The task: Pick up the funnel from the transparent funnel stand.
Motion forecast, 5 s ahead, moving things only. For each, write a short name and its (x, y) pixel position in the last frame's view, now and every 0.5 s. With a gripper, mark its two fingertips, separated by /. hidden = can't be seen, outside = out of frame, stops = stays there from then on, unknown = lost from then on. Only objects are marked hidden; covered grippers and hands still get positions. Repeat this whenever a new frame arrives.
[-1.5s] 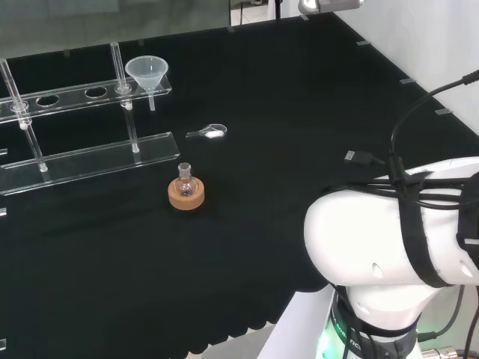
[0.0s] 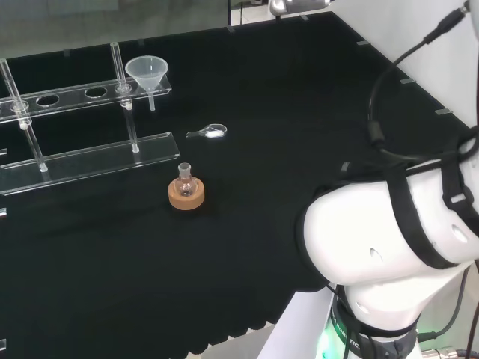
robot gripper: outside (193, 14)/(247, 7) (181, 26)/(233, 14) (161, 40)/(212, 25) (143, 61)/(191, 42) (132, 75)/(178, 54) (128, 85)/(172, 61) (129, 89)/(171, 65) (131, 91)/(169, 68) (134, 90)/(165, 71) (139, 90)/(159, 76)

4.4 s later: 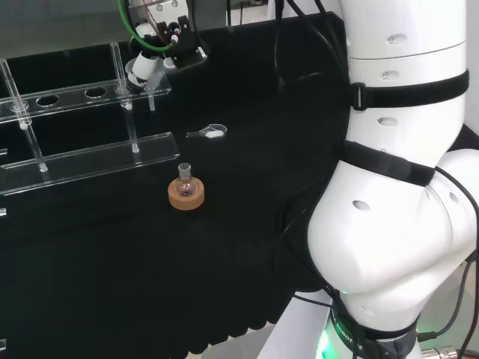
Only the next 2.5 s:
translucent plastic funnel: (147, 77) (147, 78) (146, 75) (146, 56) (146, 33) (150, 25)
robot gripper: (133, 91)/(167, 70) (138, 90)/(160, 75) (139, 88)/(156, 76) (138, 74)/(155, 62) (138, 54)/(155, 42) (143, 48)/(160, 37)

